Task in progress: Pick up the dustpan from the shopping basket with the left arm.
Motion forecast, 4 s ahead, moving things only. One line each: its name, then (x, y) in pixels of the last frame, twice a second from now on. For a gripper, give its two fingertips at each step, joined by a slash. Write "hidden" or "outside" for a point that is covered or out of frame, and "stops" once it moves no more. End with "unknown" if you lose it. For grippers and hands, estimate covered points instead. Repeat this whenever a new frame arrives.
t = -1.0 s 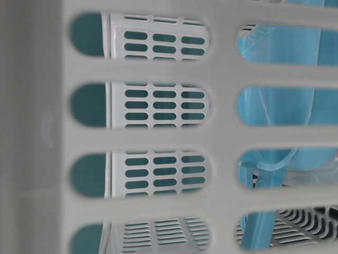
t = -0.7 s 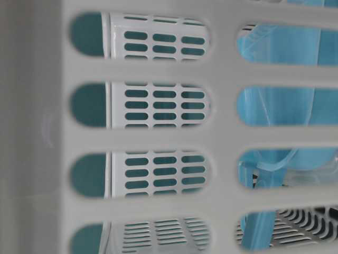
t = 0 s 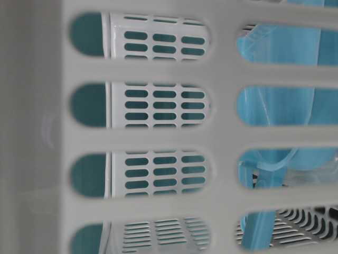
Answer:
blue dustpan: (293, 98) (293, 98) (293, 98) (286, 99) (280, 101) hidden hidden hidden hidden
robot gripper: outside (132, 203)/(124, 214) (225, 175)/(218, 217) (256, 181)/(259, 211) (280, 186)/(290, 206) outside outside outside outside

